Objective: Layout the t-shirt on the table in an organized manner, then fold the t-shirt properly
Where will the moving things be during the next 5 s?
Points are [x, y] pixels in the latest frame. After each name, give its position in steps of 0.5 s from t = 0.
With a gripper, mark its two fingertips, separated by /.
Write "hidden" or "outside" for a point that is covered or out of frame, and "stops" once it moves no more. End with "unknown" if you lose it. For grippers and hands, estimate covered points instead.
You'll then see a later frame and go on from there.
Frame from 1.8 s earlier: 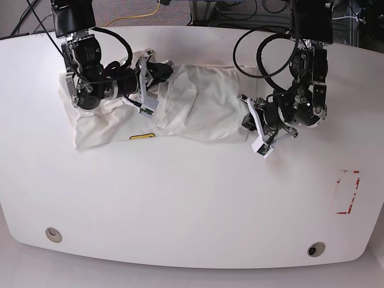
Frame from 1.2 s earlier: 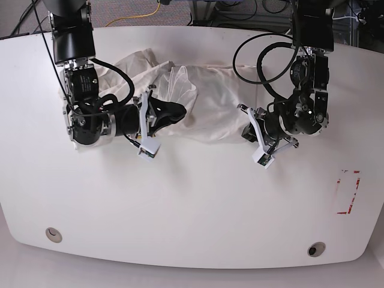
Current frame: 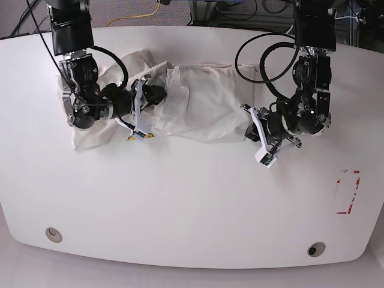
white t-shirt with yellow print: [157, 102] [157, 102] [157, 102] [158, 102] [160, 101] [162, 101] [162, 101] [163, 100] [164, 101] [172, 110] [184, 114]
robot's left gripper: [249, 141]/[247, 140] [225, 129]/[223, 128] [215, 112]/[214, 110] [224, 106]/[223, 105] [226, 106]/[226, 106] [228, 107]/[228, 106] [228, 107]/[228, 106] [228, 107]/[228, 106] [229, 110]/[229, 109] stops
robot's right gripper: [165, 97]/[164, 98] [147, 121]/[146, 123] [87, 145]/[75, 151] [70, 138]/[48, 137] [70, 130]/[51, 124] [77, 124]/[60, 117] [100, 127]/[86, 121] [99, 116]/[94, 114] [93, 113]/[90, 113] [104, 136]/[102, 137] [144, 146]/[142, 147]

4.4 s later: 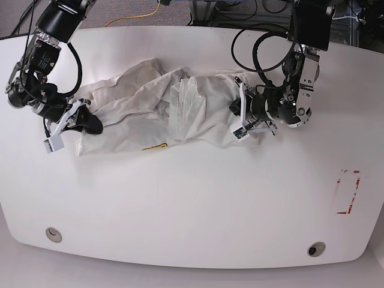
white t-shirt with yellow print: [169, 110] [182, 113] [193, 116] [199, 117] [199, 118] [197, 119] [197, 118] [201, 119] [210, 121] [213, 122] [213, 122]
robot's left gripper: [231, 113]/[231, 112] [228, 112]/[228, 112] [228, 112]/[228, 112] [225, 113]/[224, 112] [222, 123]/[222, 123] [242, 109]/[241, 109] [246, 99]/[245, 98] [238, 100]/[238, 99] [238, 106]/[237, 106] [238, 110]/[238, 109] [238, 110]/[237, 109]
robot's right gripper: [98, 133]/[96, 133] [136, 144]/[134, 145] [169, 150]/[167, 151] [198, 150]/[196, 151] [193, 152]/[191, 154] [184, 152]/[182, 153] [182, 152]/[180, 153] [186, 149]/[184, 151] [217, 135]/[215, 137] [235, 130]/[233, 133] [242, 131]/[240, 134]

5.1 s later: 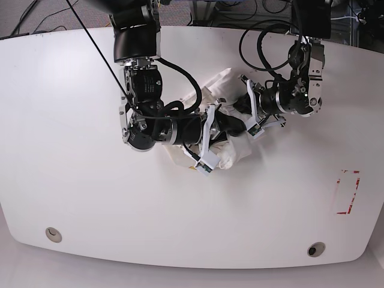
white t-shirt with yellow print: [214, 122] [210, 124] [208, 125] [207, 126] stops
robot's right gripper: [242, 131]/[239, 134] [252, 126]/[230, 141] [232, 149]/[209, 170] [187, 154]/[163, 172] [186, 128]/[163, 144] [191, 125]/[166, 146] [206, 107]/[186, 135] [204, 111]/[185, 140] [195, 119]/[187, 134] [193, 124]/[192, 127] [218, 103]/[217, 105]

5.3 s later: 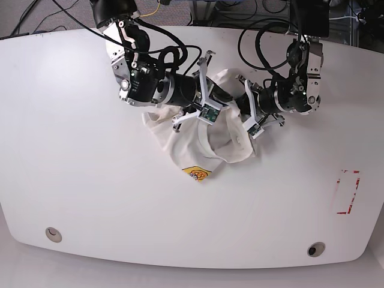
robot's left gripper: [235, 111]/[234, 110] [234, 111]/[233, 110] [234, 111]/[233, 111] [233, 112]/[233, 112] [244, 126]/[244, 126] [269, 145]/[269, 144] [281, 162]/[280, 162] [276, 180]/[260, 175] [258, 167]/[239, 161] [254, 156]/[235, 151] [239, 147]/[232, 145]
robot's right gripper: [229, 102]/[227, 104] [247, 89]/[246, 92] [251, 74]/[241, 93] [248, 68]/[234, 97] [247, 79]/[233, 109] [235, 115]/[216, 142] [212, 146]/[206, 152] [200, 135]/[195, 139] [201, 129]/[196, 133] stops

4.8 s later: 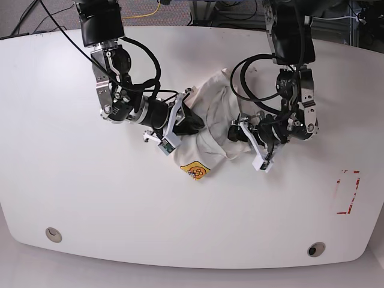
white t-shirt with yellow print: [205, 124] [207, 123] [210, 123] [213, 121] [216, 119] [216, 119] [217, 116] [198, 111] [187, 107] [189, 104] [190, 105]
robot's left gripper: [246, 146]/[231, 142] [239, 147]/[234, 145] [254, 143]/[250, 142] [261, 131]/[257, 129] [274, 135]/[256, 128] [258, 135]/[240, 125] [261, 97]/[244, 89] [235, 128]/[221, 120] [230, 146]/[215, 136] [248, 171]/[233, 154] [270, 148]/[255, 131]
robot's right gripper: [201, 129]/[197, 133] [201, 129]/[196, 133] [199, 129]/[194, 132] [198, 128]/[193, 131] [206, 138]/[200, 143] [200, 161]/[191, 168] [185, 150]/[182, 152] [182, 115]/[178, 118] [189, 111]/[185, 114] [181, 125]/[177, 128] [203, 119]/[199, 122]

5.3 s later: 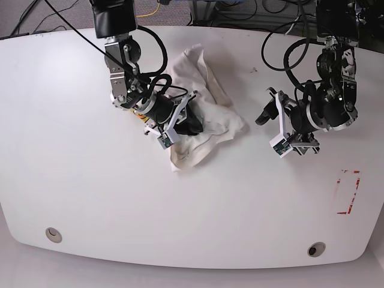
white t-shirt with yellow print: [191, 108] [185, 125] [187, 130] [190, 136] [193, 142] [196, 143] [201, 142] [204, 143] [207, 145] [210, 147] [211, 147]
robot's left gripper: [272, 144]/[257, 126] [250, 133]/[237, 114] [217, 120]/[205, 101] [200, 128]/[187, 111] [213, 139]/[200, 128] [231, 168]/[216, 151] [243, 186]/[226, 176] [239, 191]/[222, 186] [245, 187]/[228, 186] [242, 191]/[224, 186] [241, 149]/[222, 141]
robot's right gripper: [199, 135]/[195, 137] [188, 164]/[184, 166] [163, 156]/[158, 159] [138, 142]/[134, 144] [131, 139]/[127, 141] [141, 149]/[136, 151] [178, 162]/[174, 164] [174, 190]/[171, 192] [181, 175]/[178, 176] [177, 181]/[174, 183] [178, 144]/[174, 146]

